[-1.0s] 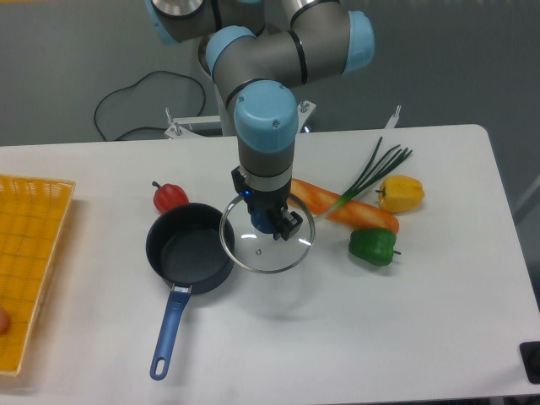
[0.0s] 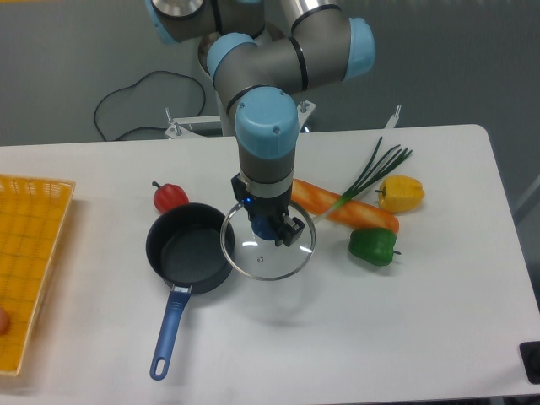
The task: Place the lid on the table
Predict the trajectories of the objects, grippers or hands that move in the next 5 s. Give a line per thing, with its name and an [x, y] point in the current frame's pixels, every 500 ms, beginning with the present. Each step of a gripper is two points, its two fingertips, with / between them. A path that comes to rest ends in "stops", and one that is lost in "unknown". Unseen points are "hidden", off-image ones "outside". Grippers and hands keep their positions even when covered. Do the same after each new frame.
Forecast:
glass lid with blue knob: [268, 240] [272, 255] [278, 269] [283, 282] [285, 284] [286, 289] [285, 291] stops
gripper: [276, 238]/[259, 222] [281, 257]/[263, 242] [291, 269]/[272, 257] [293, 280]/[273, 269] [295, 283]/[276, 271] [295, 289]/[277, 277] [295, 292]/[276, 280] stops

